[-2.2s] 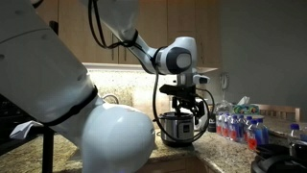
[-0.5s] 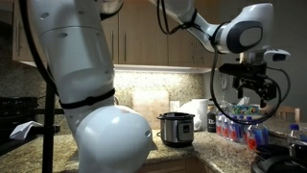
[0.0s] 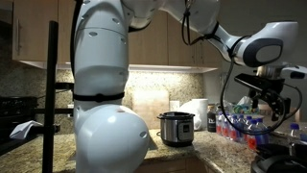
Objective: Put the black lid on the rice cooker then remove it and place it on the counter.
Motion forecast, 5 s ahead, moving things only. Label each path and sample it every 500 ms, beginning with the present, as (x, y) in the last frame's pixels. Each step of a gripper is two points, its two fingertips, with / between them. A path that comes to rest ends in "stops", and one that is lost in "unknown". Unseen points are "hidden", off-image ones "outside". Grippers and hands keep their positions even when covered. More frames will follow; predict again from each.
black rice cooker lid: (284, 168) (284, 168) (284, 168) (284, 168) (284, 168) (282, 165) (277, 158) (272, 151) (255, 133) (233, 112) (221, 105)
gripper: (274, 120)/(255, 109) (281, 130)/(262, 117) (289, 155)/(271, 137) (282, 164)/(271, 145) (288, 167)/(277, 149) (277, 162)/(273, 154) (277, 157)/(277, 156) (266, 144)/(266, 144) (251, 120)/(251, 120) (227, 99)/(227, 99) (209, 97)/(209, 97)

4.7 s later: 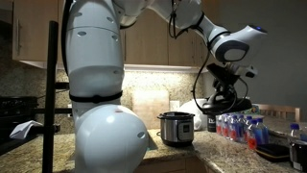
black rice cooker lid: (226, 105) (218, 105) (206, 111) (202, 104) (197, 99) (190, 104) (183, 107) (179, 108) stops
gripper: (217, 97)/(217, 97) (210, 98)/(210, 98) (196, 106)/(196, 106) (195, 93)/(195, 93) (189, 96)/(189, 96) (181, 103)/(181, 103) (178, 101)/(178, 101) (173, 102)/(173, 102) (173, 104)/(173, 104) (173, 104)/(173, 104) (175, 104)/(175, 104)

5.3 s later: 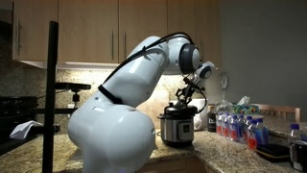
gripper: (177, 104)/(177, 104) (173, 105)/(173, 105) (173, 105)/(173, 105) (174, 106)/(171, 104) (176, 106)/(169, 100) (181, 104)/(172, 97) (197, 98)/(185, 94) (213, 94)/(199, 93) (218, 98)/(205, 99) (220, 95)/(206, 98) (220, 94)/(207, 96)

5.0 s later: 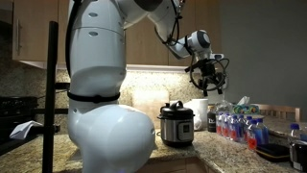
gripper: (220, 94)/(207, 96) (219, 82)/(206, 84) (205, 84)/(192, 84) (191, 95)/(180, 92) (181, 97)/(170, 93) (179, 101)/(169, 95) (178, 104)/(168, 98) (176, 106)/(168, 100) (173, 106)/(170, 104) (173, 105)/(172, 105) (170, 104)/(170, 104)

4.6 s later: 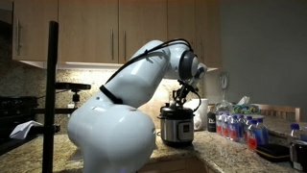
black rice cooker lid: (177, 111) (178, 108) (179, 105) (182, 101) (189, 98) (196, 98) (203, 100) (214, 105) (222, 111) (229, 118) (238, 126)
gripper: (173, 105)/(172, 105) (170, 103)/(170, 103) (172, 101)/(171, 101) (176, 97)/(176, 97) (183, 93)/(183, 93) (189, 92)/(189, 92) (195, 94)/(195, 94) (207, 98)/(206, 98) (209, 102)/(209, 102) (211, 108)/(211, 108) (229, 117)/(229, 116)

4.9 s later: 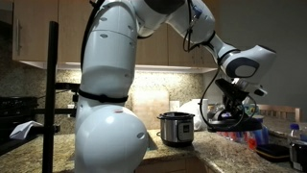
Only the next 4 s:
black rice cooker lid: (234, 123) (250, 133) (266, 142) (281, 153) (293, 168) (294, 171) stops
gripper: (224, 114)/(224, 114) (240, 125)/(240, 125) (258, 134)/(258, 134) (276, 145)/(276, 145) (297, 162)/(297, 162) (296, 166)/(295, 165) (300, 170)/(296, 158) (305, 160)/(297, 140) (291, 136)/(276, 123)

